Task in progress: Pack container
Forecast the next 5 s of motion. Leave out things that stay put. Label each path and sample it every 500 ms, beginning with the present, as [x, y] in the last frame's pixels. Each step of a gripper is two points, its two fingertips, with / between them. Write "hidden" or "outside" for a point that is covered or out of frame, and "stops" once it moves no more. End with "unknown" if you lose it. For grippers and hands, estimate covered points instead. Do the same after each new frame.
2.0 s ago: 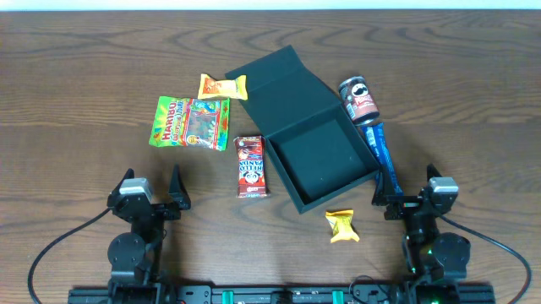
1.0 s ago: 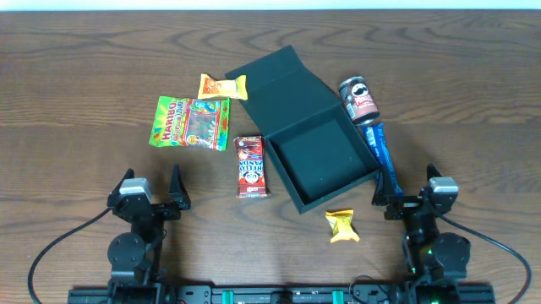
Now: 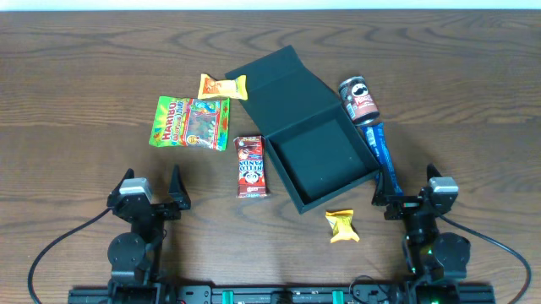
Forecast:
robot's right gripper: [384, 166]/[428, 165] [384, 166]/[428, 165] [392, 167]/[447, 156] [452, 233]/outside [435, 165]/[510, 146] [392, 137]/[444, 134] [375, 110]/[418, 106] [360, 104]/[402, 88] [359, 95]/[401, 77] [358, 91]/[395, 75] [351, 102]/[385, 88]

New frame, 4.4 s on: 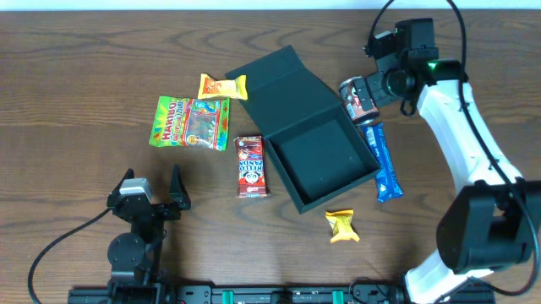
small Pringles can: [359, 101] [360, 101] [360, 101] [360, 101] [366, 96] [372, 91] [378, 86] [362, 113] [336, 150] [321, 166] [317, 166]
robot's right gripper: [360, 91]/[399, 74] [353, 102]/[387, 88] [346, 103]/[378, 89] [346, 105]/[375, 96] [349, 104]/[370, 97] [350, 104]/[371, 98] [361, 90]/[383, 84] [338, 121]/[356, 112] [312, 169]/[329, 159] [305, 169]/[328, 157] [324, 128]/[327, 127]

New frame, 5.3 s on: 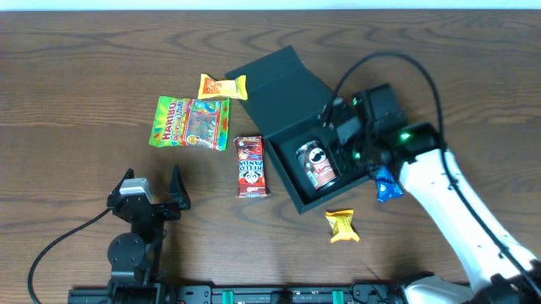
small Pringles can: [317, 165] [316, 165] [315, 165] [315, 164] [316, 164] [316, 164] [314, 165] [303, 170] [297, 172] [292, 173] [291, 174]
robot's right gripper: [327, 157]/[327, 157] [314, 170]/[316, 169] [316, 161]/[316, 161] [313, 159]/[313, 159] [343, 136]/[343, 136] [380, 150]/[417, 144] [379, 147]/[415, 144] [361, 156]/[396, 152] [374, 149]/[403, 146] [371, 152]/[406, 148] [365, 150]/[395, 147]

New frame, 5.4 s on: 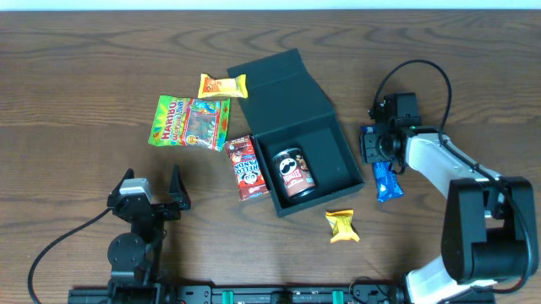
long blue snack packet: [382, 162] [381, 163] [381, 166] [380, 154] [370, 138] [340, 141] [330, 151] [328, 157] stops
robot's right gripper: [366, 150]/[389, 148] [368, 151]/[381, 149] [370, 152]/[381, 151] [377, 141]/[390, 140] [356, 119]/[368, 116] [319, 131]/[330, 126] [319, 144]/[331, 140] [324, 147]/[337, 143] [323, 154]/[324, 154] [309, 159]/[309, 159] [319, 160]/[319, 160]

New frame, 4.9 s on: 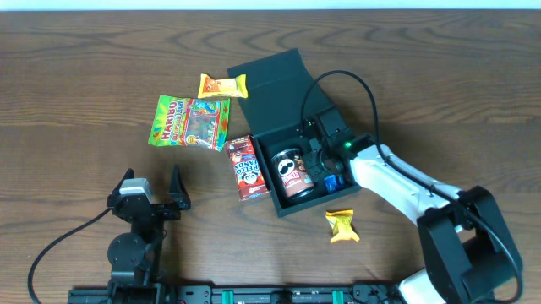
small Pringles can: [293, 173] [298, 173] [307, 171] stops
long blue snack packet: [326, 160] [332, 157] [340, 155] [340, 155] [339, 155] [340, 155] [340, 155] [340, 155] hidden hidden hidden
robot's right gripper: [316, 161]/[316, 161] [328, 154]/[328, 154] [330, 152]/[330, 152] [320, 138]/[320, 138] [333, 136]/[333, 136] [328, 152]/[328, 152] [327, 160]/[328, 160] [326, 160]/[327, 160] [337, 162]/[337, 162] [349, 151]/[349, 151] [343, 147]/[343, 147]

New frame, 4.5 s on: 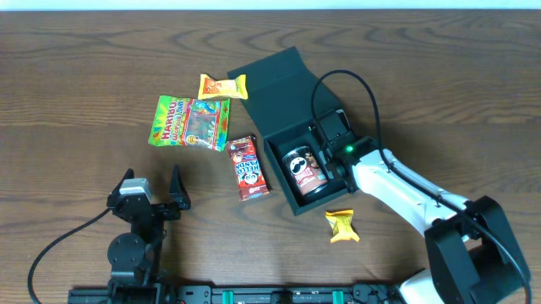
small Pringles can: [304, 171] [304, 171] [304, 171] [304, 171] hidden hidden [314, 163] [306, 165] [290, 168] [274, 171] [269, 171]
long blue snack packet: hidden hidden hidden hidden [341, 153] [346, 149] [346, 149] [339, 151] [322, 160] [308, 168] [308, 168]
dark green box with hinged lid: [302, 130] [302, 130] [302, 130] [302, 130] [302, 130] [305, 129] [305, 129] [301, 129] [289, 132] [278, 135] [278, 135]
red Hello Panda packet: [248, 168] [248, 168] [248, 168] [248, 168] [248, 168] [248, 168] [248, 168] [248, 168] [235, 168] [221, 169] [221, 169]
robot's right gripper: [349, 151]/[349, 151] [343, 147]/[343, 147] [310, 157]/[310, 157] [295, 179]/[295, 179] [316, 171]/[317, 170] [319, 149]/[320, 149] [396, 130]/[396, 130] [379, 159]/[379, 159] [327, 158]/[327, 158] [370, 115]/[371, 115] [402, 121]/[442, 132]

